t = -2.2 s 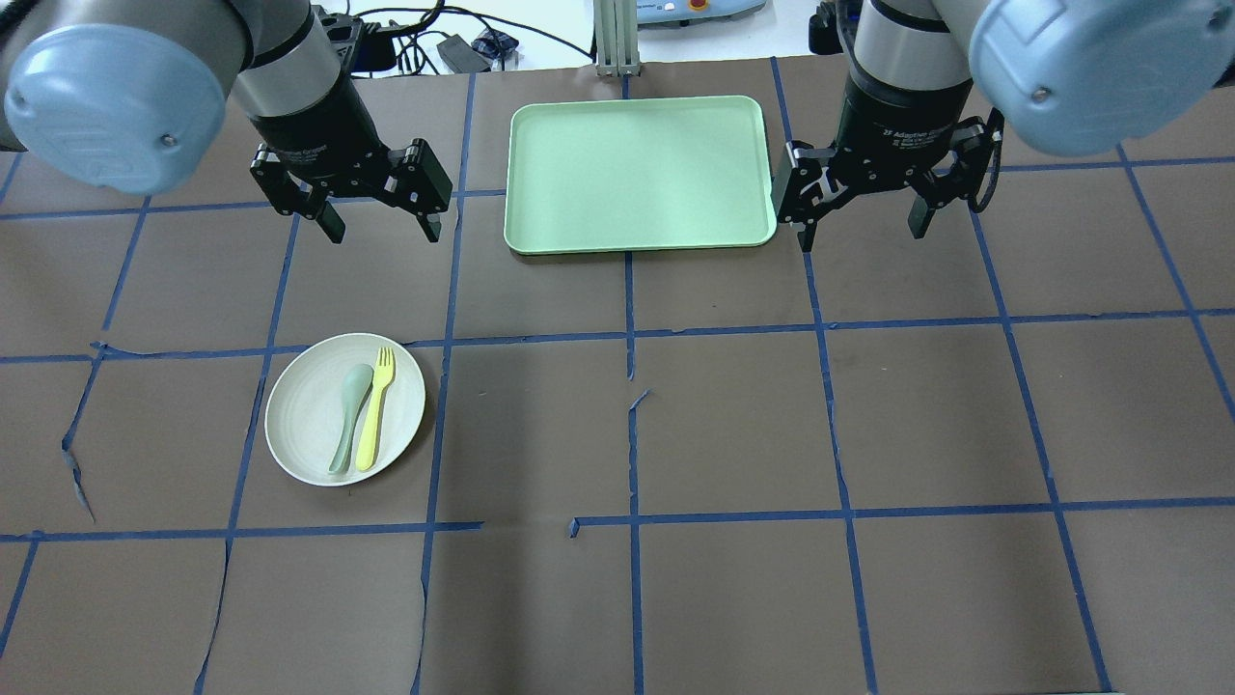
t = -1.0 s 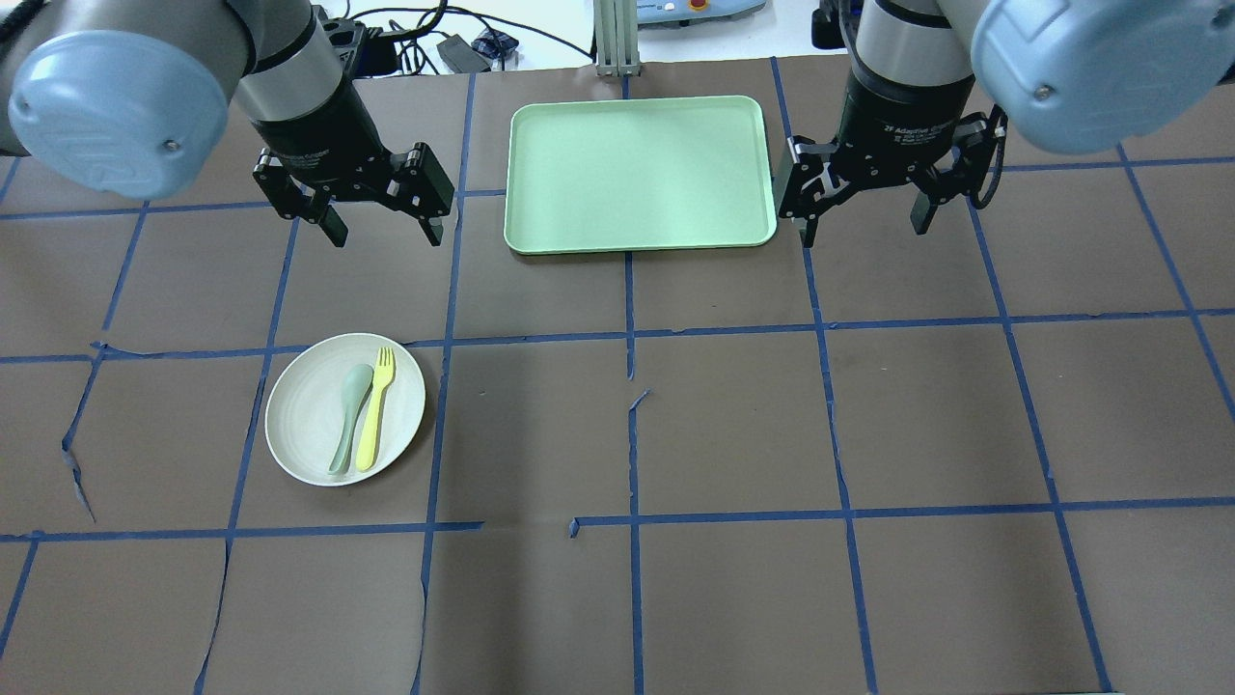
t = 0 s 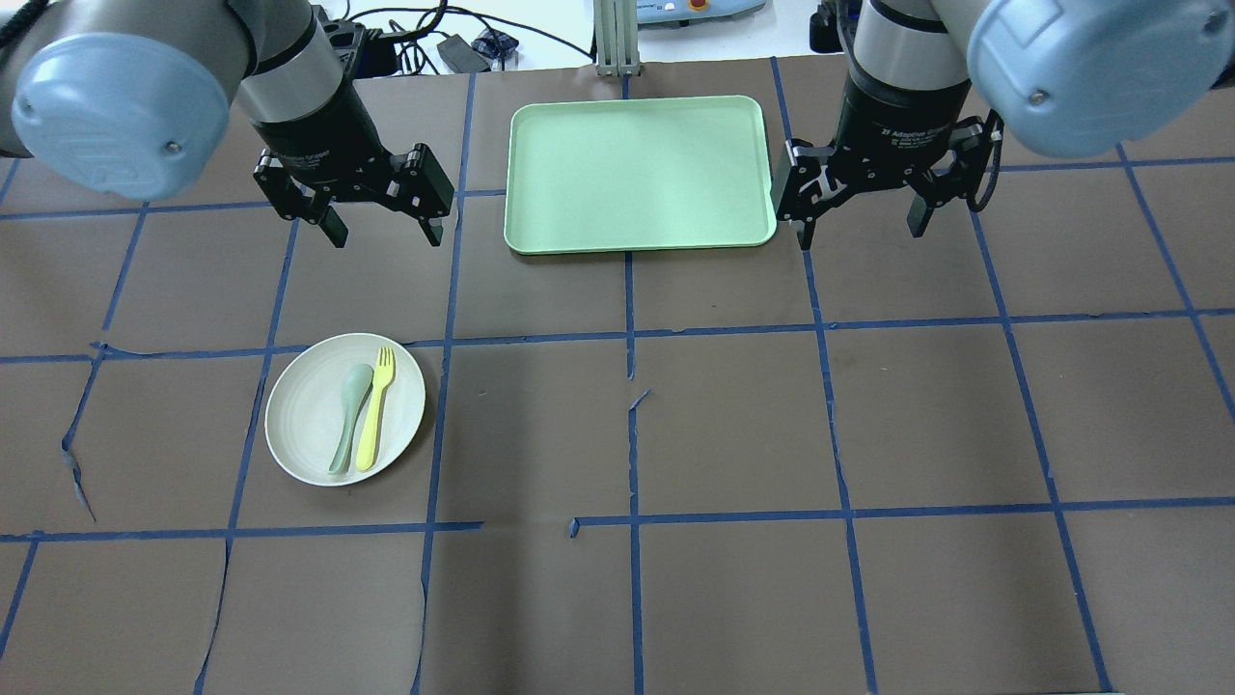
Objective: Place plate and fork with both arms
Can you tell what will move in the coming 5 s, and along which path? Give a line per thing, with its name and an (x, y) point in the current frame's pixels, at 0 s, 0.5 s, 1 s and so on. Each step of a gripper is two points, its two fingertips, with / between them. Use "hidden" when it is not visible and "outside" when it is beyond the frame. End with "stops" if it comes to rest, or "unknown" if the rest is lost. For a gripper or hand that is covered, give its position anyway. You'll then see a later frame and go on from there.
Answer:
robot's left gripper: (349, 242)/(436, 240) (350, 237)/(437, 235) (358, 233)/(443, 230) (359, 234)/(444, 231) (357, 250)/(442, 247) (336, 243)/(423, 242) (307, 247)/(396, 245) (225, 270)/(312, 268) (153, 326)/(234, 315) (182, 381)/(255, 364) (215, 403)/(283, 388)
robot's right gripper: (808, 241)/(909, 231) (808, 242)/(909, 232) (809, 242)/(910, 232) (804, 237)/(904, 229) (804, 234)/(905, 226) (802, 246)/(900, 238) (790, 250)/(887, 243) (782, 259)/(876, 254) (779, 276)/(872, 271) (777, 288)/(869, 283) (777, 292)/(867, 286)

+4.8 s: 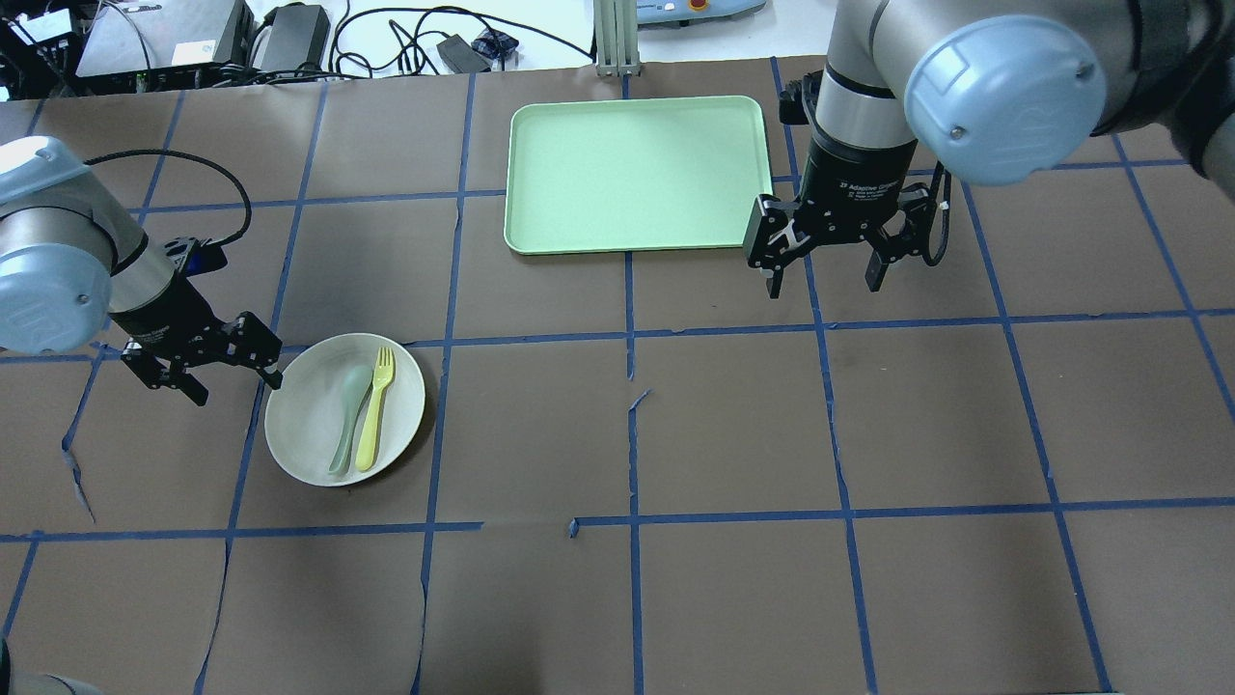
white round plate: (345, 407) (345, 407) (345, 407) (343, 402) (337, 386) (350, 340) (403, 282) (488, 212) (546, 158) (587, 149) (622, 159)
yellow fork: (374, 407) (374, 407) (374, 407) (371, 402) (366, 387) (379, 343) (432, 285) (515, 212) (569, 159) (607, 151) (641, 161)
pale green spoon: (351, 413) (351, 413) (351, 413) (348, 407) (341, 392) (355, 347) (410, 290) (494, 221) (551, 169) (590, 160) (624, 169)
robot's left gripper: (208, 399)/(277, 383) (227, 409)/(293, 396) (246, 425)/(300, 416) (272, 427)/(284, 425) (266, 398)/(273, 397) (262, 349)/(265, 349) (322, 293)/(325, 292) (421, 236)/(424, 235) (479, 184)/(482, 183) (524, 162)/(526, 160) (558, 184)/(560, 183)

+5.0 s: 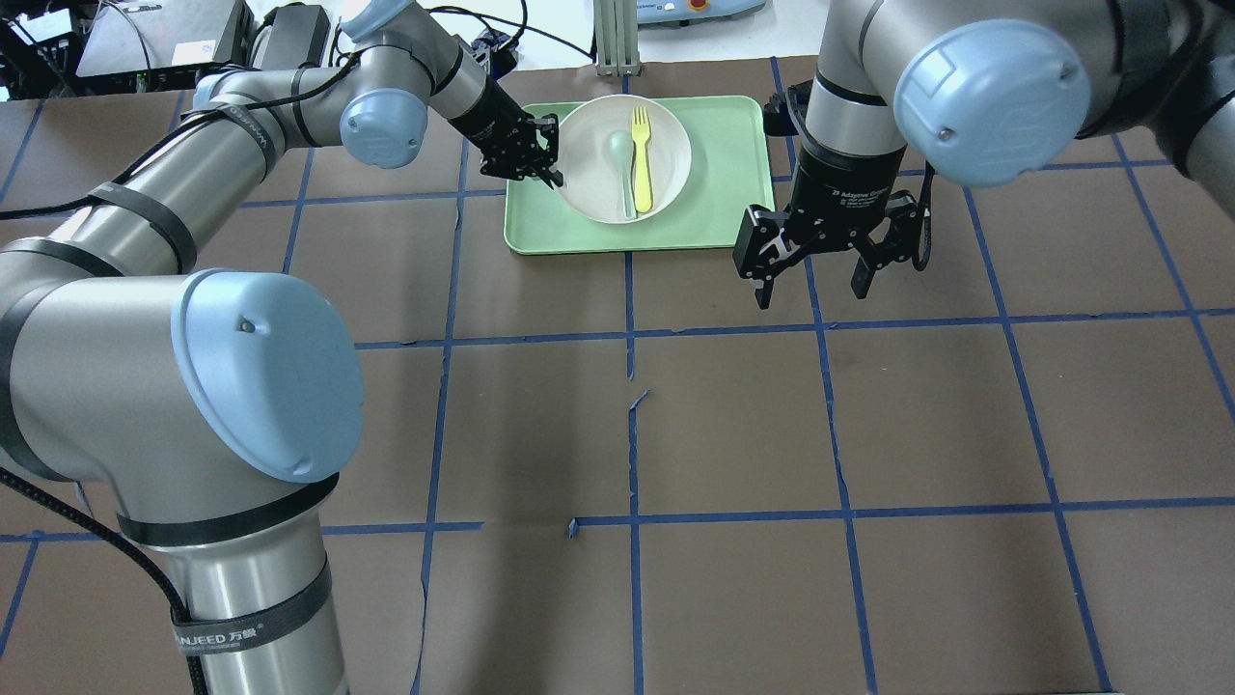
robot's left gripper: (557, 183)/(560, 182) (567, 195)/(570, 194) (557, 195)/(577, 185) (493, 151)/(545, 129) (332, 185)/(396, 174) (212, 213)/(286, 213) (220, 242)/(293, 242) (229, 252)/(302, 252) (237, 260)/(309, 260) stops
robot's right gripper: (766, 301)/(854, 293) (765, 301)/(852, 293) (760, 298)/(848, 291) (756, 270)/(842, 265) (732, 234)/(810, 234) (701, 193)/(772, 195) (664, 167)/(717, 171) (650, 158)/(689, 162) (647, 167)/(677, 170) (642, 183)/(667, 186) (638, 190)/(663, 192)

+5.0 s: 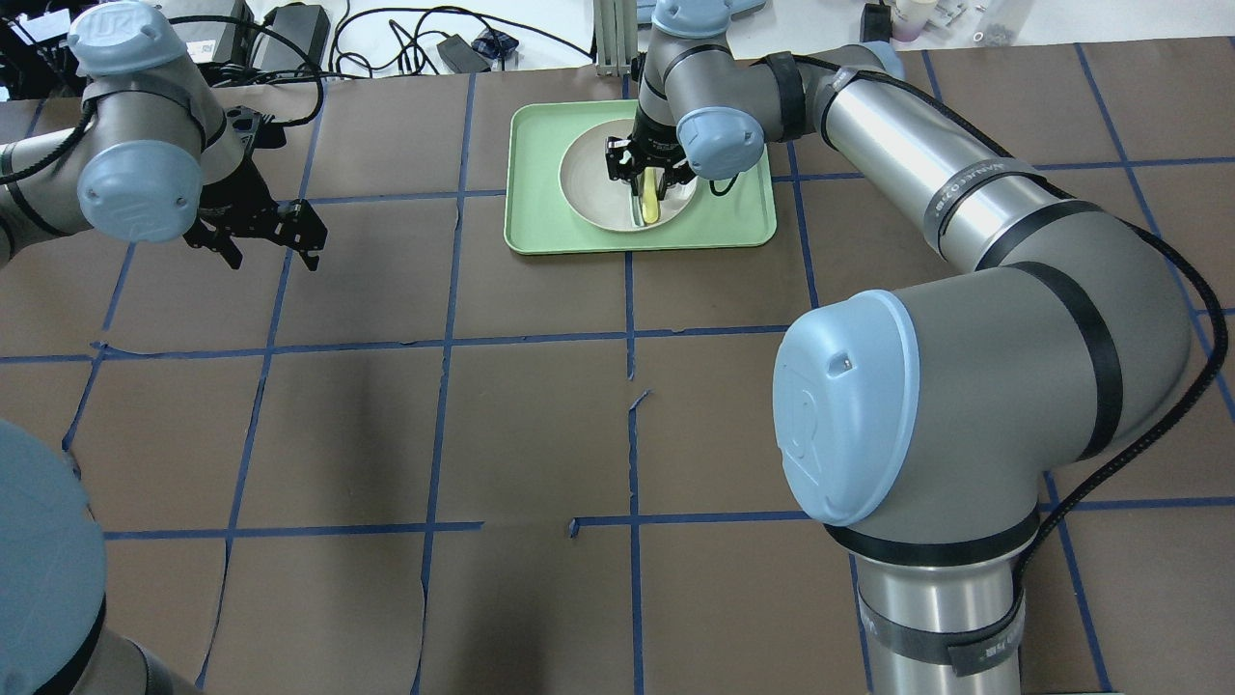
robot's right gripper: (638, 190)/(663, 192) (639, 185)/(665, 187) (643, 188)/(669, 189) (644, 191)/(670, 192) (651, 193)/(663, 194) (645, 175)/(658, 177) (669, 162)/(669, 162) (679, 177)/(679, 177) (666, 176)/(691, 178) (643, 164)/(696, 169) (644, 168)/(676, 172)

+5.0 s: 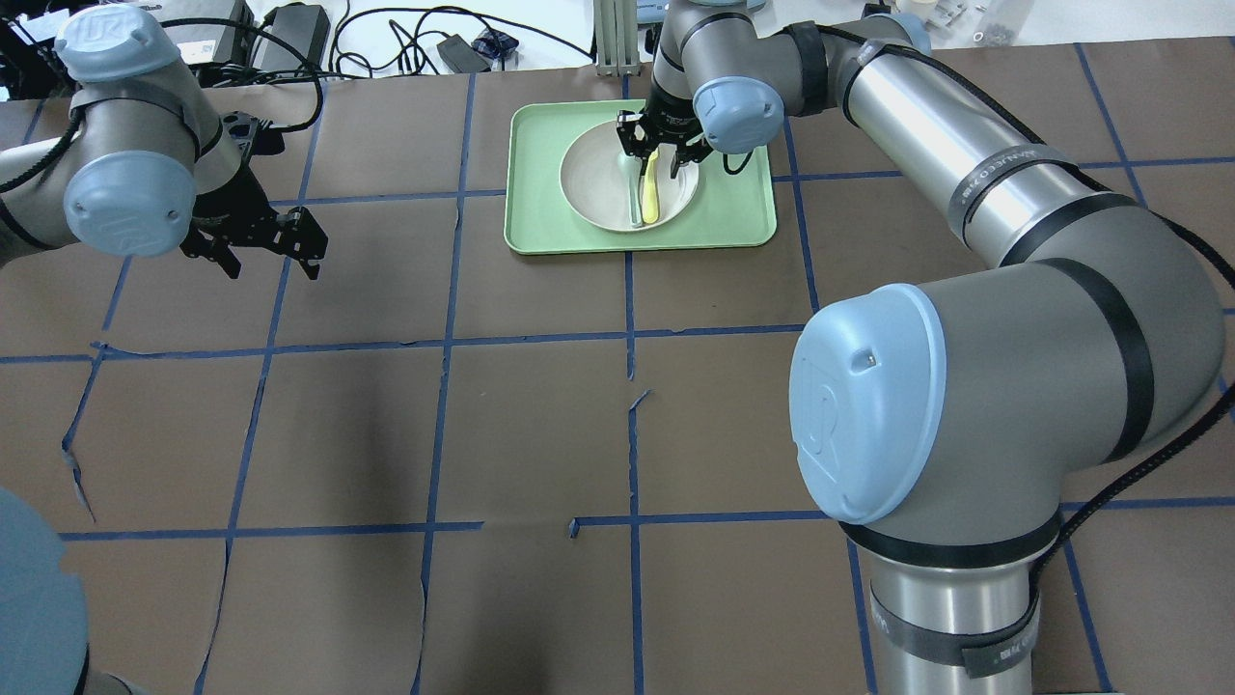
yellow fork: (648, 176) (648, 176) (649, 176) (652, 176) (657, 160) (694, 147) (730, 164) (722, 174) (719, 181) (715, 184) (711, 188)
robot's right gripper: (644, 167)/(677, 171) (644, 179)/(666, 182) (645, 187)/(666, 190) (652, 191)/(659, 192) (651, 169)/(659, 170) (695, 160)/(703, 160) (725, 181)/(732, 182) (721, 192)/(727, 192) (718, 195)/(726, 195) (710, 174)/(754, 174) (749, 160)/(817, 155)

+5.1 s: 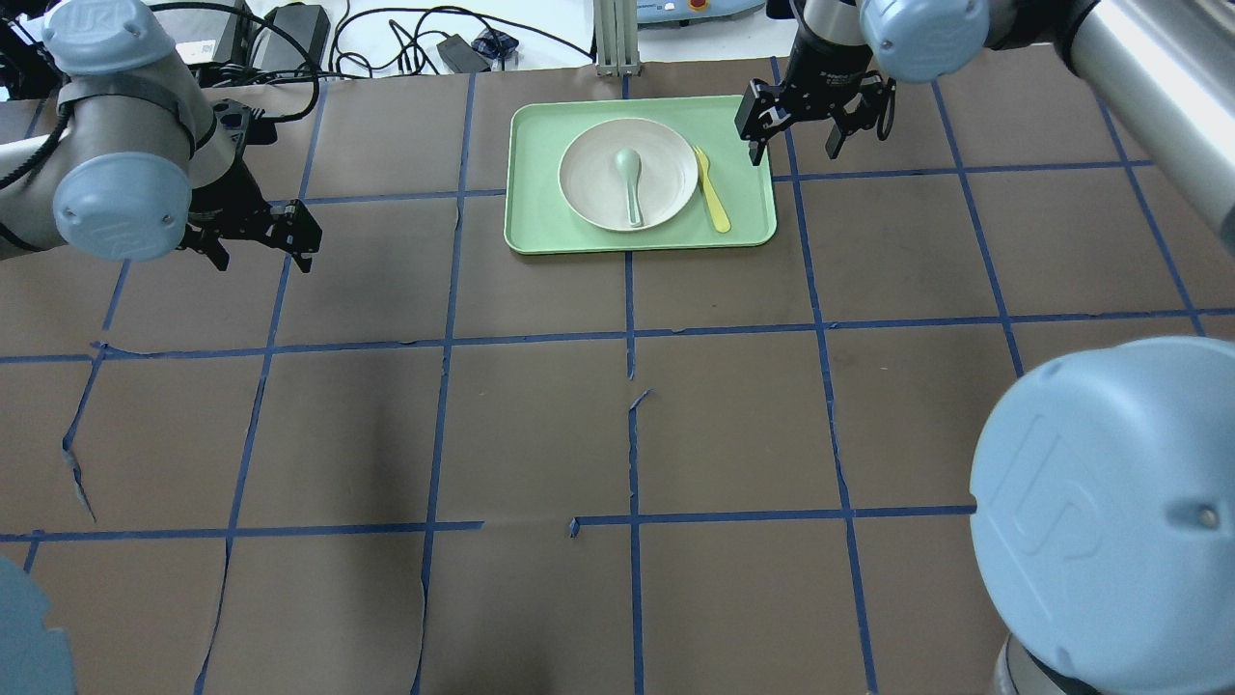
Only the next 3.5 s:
robot's left gripper: (230, 266)/(307, 267) (228, 257)/(313, 255) (257, 227)/(348, 215) (236, 196)/(328, 192) (308, 213)/(397, 209) (349, 236)/(437, 231) (319, 231)/(411, 231) (317, 234)/(409, 235)
robot's right gripper: (758, 159)/(829, 154) (822, 163)/(909, 151) (841, 176)/(934, 162) (837, 195)/(931, 181) (835, 195)/(931, 180) (834, 194)/(931, 180) stops

